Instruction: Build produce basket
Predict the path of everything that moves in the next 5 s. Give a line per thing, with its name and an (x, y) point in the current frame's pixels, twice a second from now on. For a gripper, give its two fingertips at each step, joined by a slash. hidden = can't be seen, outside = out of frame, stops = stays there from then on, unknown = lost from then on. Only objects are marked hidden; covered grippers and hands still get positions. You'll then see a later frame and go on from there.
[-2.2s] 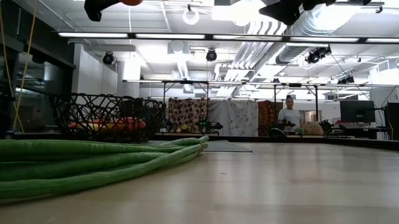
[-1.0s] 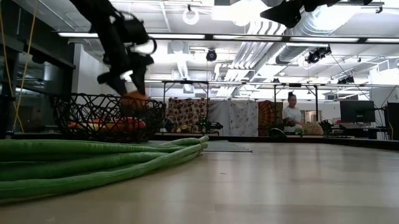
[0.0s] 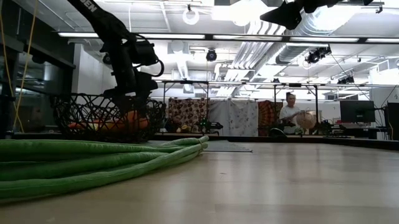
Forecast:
robot's left gripper: (130, 118)/(143, 117) (129, 117)/(143, 117) (129, 114)/(146, 112) (149, 64)/(162, 51) (150, 1)/outside outside stops
robot's right gripper: outside/(259, 19) outside/(259, 19) outside/(259, 19) outside/(259, 14) outside/(257, 3) outside outside outside/(257, 4) outside outside outside

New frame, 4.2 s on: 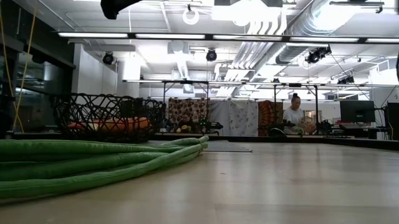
reddish round fruit: hidden hidden hidden hidden (385, 31) (208, 4) hidden hidden hidden hidden hidden
robot's left gripper: outside outside outside outside outside outside (154, 2)/outside (177, 1)/outside outside outside outside
robot's right gripper: outside outside outside outside outside/(367, 53) outside/(202, 14) outside outside stops

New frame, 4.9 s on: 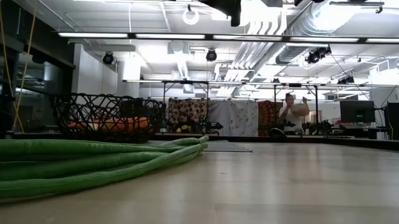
reddish round fruit: hidden hidden hidden (199, 0) hidden hidden hidden hidden (125, 26) (116, 87) (113, 109)
robot's left gripper: outside outside outside (204, 2)/outside outside outside outside outside (136, 35)/(146, 18) (114, 96)/(130, 95) (108, 124)/(125, 126)
robot's right gripper: outside outside outside outside outside/(254, 8) outside/(254, 10) outside outside outside outside/(250, 2) outside/(250, 3)

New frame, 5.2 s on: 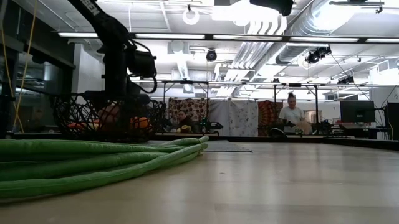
bundle of green long beans: (87, 164) (87, 164) (87, 164) (87, 164) (87, 164) (87, 164) (87, 164) (88, 164) (91, 165) (94, 166) (135, 156)
robot's left gripper: (107, 126)/(124, 129) (106, 126)/(127, 128) (129, 85)/(149, 80) (142, 4)/outside (132, 5)/outside (133, 7)/outside (133, 4)/outside stops
robot's right gripper: outside/(250, 3) outside/(250, 3) outside/(250, 3) outside/(250, 5) outside/(255, 14) (270, 23)/(294, 55) (199, 74)/(244, 103) (182, 130)/(231, 139) (189, 146)/(230, 153) (195, 148)/(221, 153) (216, 146)/(219, 146)

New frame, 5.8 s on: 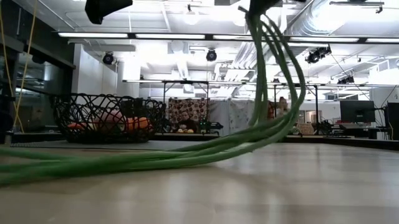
bundle of green long beans: (203, 140) (209, 98) (226, 64) (220, 47) (186, 51) (209, 55) (207, 56) (215, 58) (220, 42) (219, 33) (231, 28)
robot's left gripper: (133, 2)/outside outside outside outside outside outside outside outside outside outside (264, 1)/outside
robot's right gripper: (252, 22)/(253, 22) outside outside outside outside outside outside outside outside outside outside

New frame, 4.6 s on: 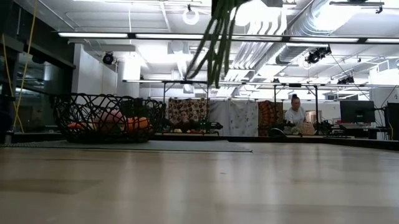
bundle of green long beans: (218, 32) (229, 28) (219, 30) (167, 26) (133, 17) (123, 35) (120, 59) (118, 75) (118, 90) (120, 94) (121, 102)
robot's left gripper: outside outside (264, 1)/(264, 0) (204, 8)/(204, 8) (152, 24)/(152, 24) (128, 45)/(128, 45) (119, 73)/(119, 73) (113, 87)/(113, 87) (109, 106)/(109, 106) (109, 108)/(109, 108) (115, 107)/(115, 107)
robot's right gripper: outside outside outside outside outside outside (181, 25)/(182, 26) (178, 40)/(178, 41) (178, 42)/(179, 43) (172, 52)/(172, 52) (167, 62)/(168, 63)

